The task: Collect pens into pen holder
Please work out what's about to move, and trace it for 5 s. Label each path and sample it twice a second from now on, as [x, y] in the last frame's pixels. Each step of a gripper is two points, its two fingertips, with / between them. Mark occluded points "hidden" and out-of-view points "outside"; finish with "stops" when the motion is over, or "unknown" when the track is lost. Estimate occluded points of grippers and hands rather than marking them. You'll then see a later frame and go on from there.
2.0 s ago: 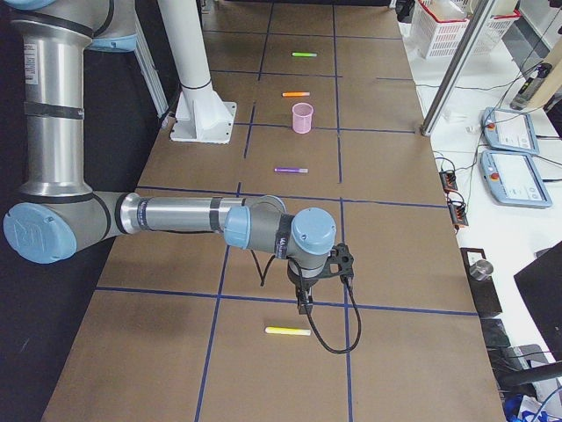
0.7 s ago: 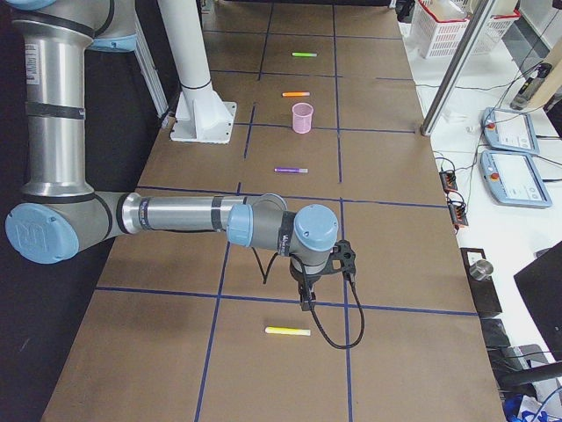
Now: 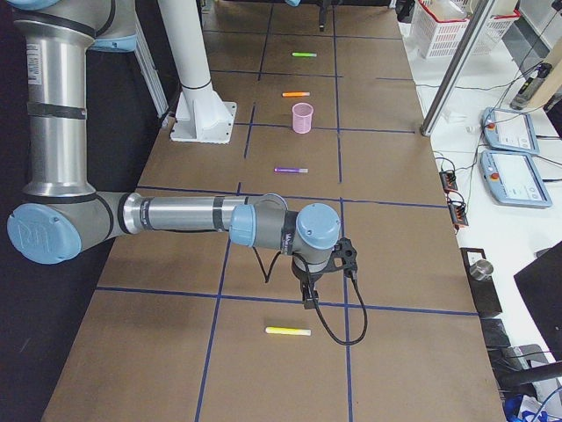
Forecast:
green pen: [304, 55] [304, 55] [304, 55] [304, 55] [304, 55] [304, 55] [313, 55] [323, 56] [330, 57] hidden hidden
robot's left gripper: [323, 27]/[321, 35] [317, 46]/[316, 54] [314, 50]/[313, 58] [312, 53]/[311, 60] [311, 55]/[310, 61] [311, 57]/[310, 61] [318, 56]/[318, 57] [332, 52]/[332, 53] [335, 65]/[334, 66] [326, 87]/[325, 88] [318, 100]/[317, 102]

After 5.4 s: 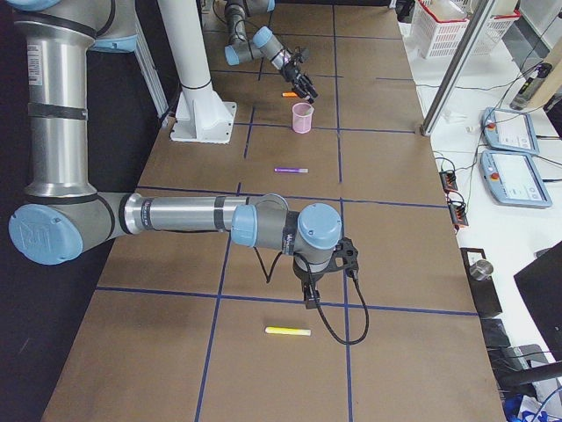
yellow pen: [288, 331] [288, 331] [288, 331] [288, 332] [288, 332] [288, 333] [293, 326] [311, 302] [328, 277] [337, 234] [341, 178]
robot's left gripper: [315, 100]/[312, 105] [312, 90]/[306, 98] [311, 70]/[306, 79] [309, 58]/[303, 66] stops
robot's right gripper: [302, 269]/[308, 300] [302, 268]/[308, 300] [306, 275]/[312, 306] [306, 299]/[310, 328] [296, 315]/[298, 340] [293, 322]/[294, 341] [291, 331]/[292, 339] [295, 330]/[296, 335] [327, 288]/[329, 293] [345, 230]/[347, 234] [352, 165]/[354, 169]

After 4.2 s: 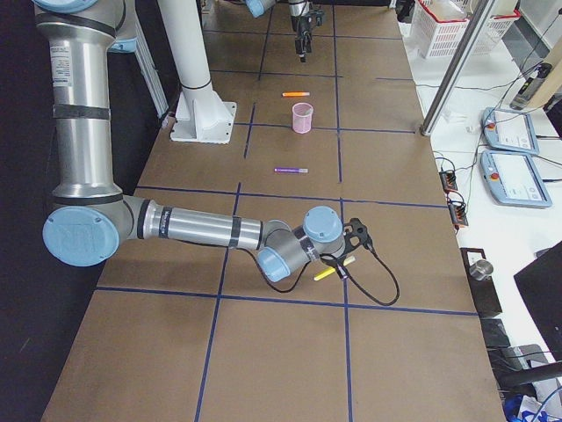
yellow pen: [335, 268] [338, 213] [342, 157] [332, 122] [318, 105] [309, 107] [305, 110] [303, 114] hidden hidden hidden
robot's left gripper: [308, 56]/[302, 65] [305, 56]/[300, 66] [305, 57]/[300, 66] [305, 57]/[300, 66] [305, 58]/[300, 67] [305, 58]/[300, 67] [305, 58]/[300, 67] [305, 58]/[300, 67] [305, 63]/[302, 73] [306, 76]/[306, 85] [306, 86]/[307, 96]
robot's right gripper: [336, 266]/[339, 271] [349, 202]/[352, 206] [351, 148]/[352, 153] [337, 115]/[338, 119] [319, 101]/[318, 104] [310, 104]/[309, 107] [310, 100]/[309, 108] [312, 95]/[309, 112] [322, 105]/[321, 121] [330, 114]/[331, 131] [331, 120]/[333, 137]

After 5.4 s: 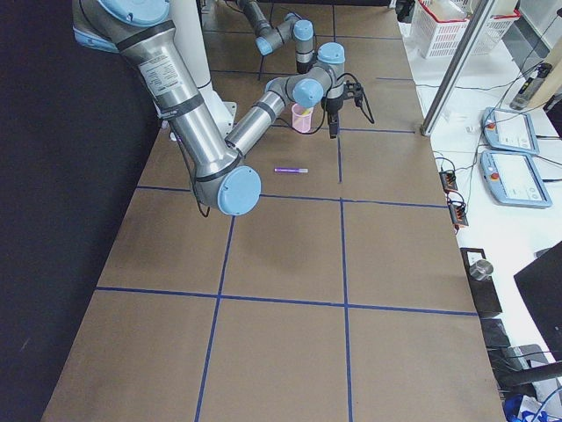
robot's left gripper: [304, 91]/[305, 99] [302, 94]/[302, 100] [300, 96]/[300, 101] [302, 96]/[302, 98] [315, 83]/[315, 85] [319, 83]/[318, 84] [318, 93]/[318, 94] [317, 96]/[315, 100] [313, 92]/[307, 101] [316, 74]/[312, 84] [318, 64]/[313, 74]
robot's right gripper: [331, 120]/[333, 138] [331, 121]/[332, 138] [330, 122]/[332, 139] [330, 122]/[332, 139] [330, 122]/[331, 140] [329, 123]/[331, 140] [329, 123]/[331, 140] [329, 123]/[331, 140] [329, 125]/[330, 142] [322, 137]/[324, 154] [307, 155]/[308, 170]

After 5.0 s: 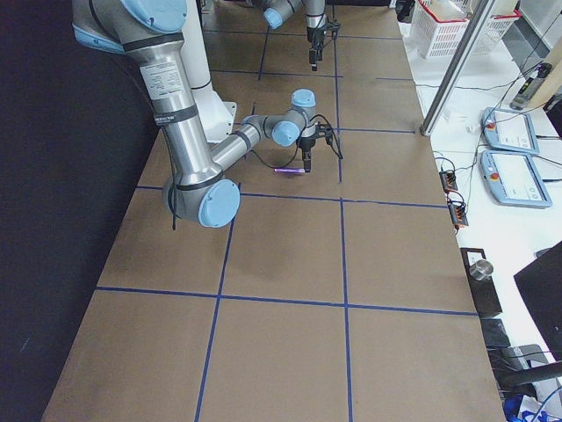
purple pen: [291, 171] [291, 171] [291, 171] [292, 164] [298, 150] [309, 127] [308, 116] [306, 105] [306, 97] [307, 100] [305, 107]
robot's right gripper: [307, 156]/[308, 171] [302, 164]/[303, 176] [300, 169]/[300, 177] [298, 169]/[298, 172] [304, 150]/[305, 153] [323, 118]/[323, 121] [320, 104]/[320, 107] [310, 95]/[310, 98] [313, 93]/[313, 96] stops

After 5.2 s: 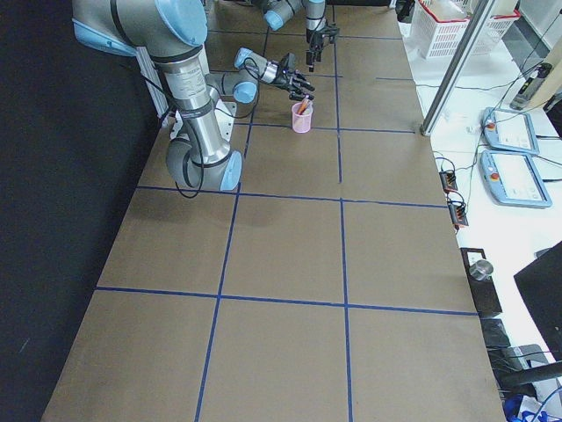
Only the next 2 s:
robot's left gripper: [317, 65]/[310, 74] [320, 60]/[314, 69] [327, 43]/[323, 52] [333, 16]/[327, 24] outside/[323, 2]
robot's right gripper: [314, 91]/[314, 98] [316, 90]/[314, 106] [323, 101]/[322, 117] [338, 143]/[344, 161] [336, 207]/[349, 231]

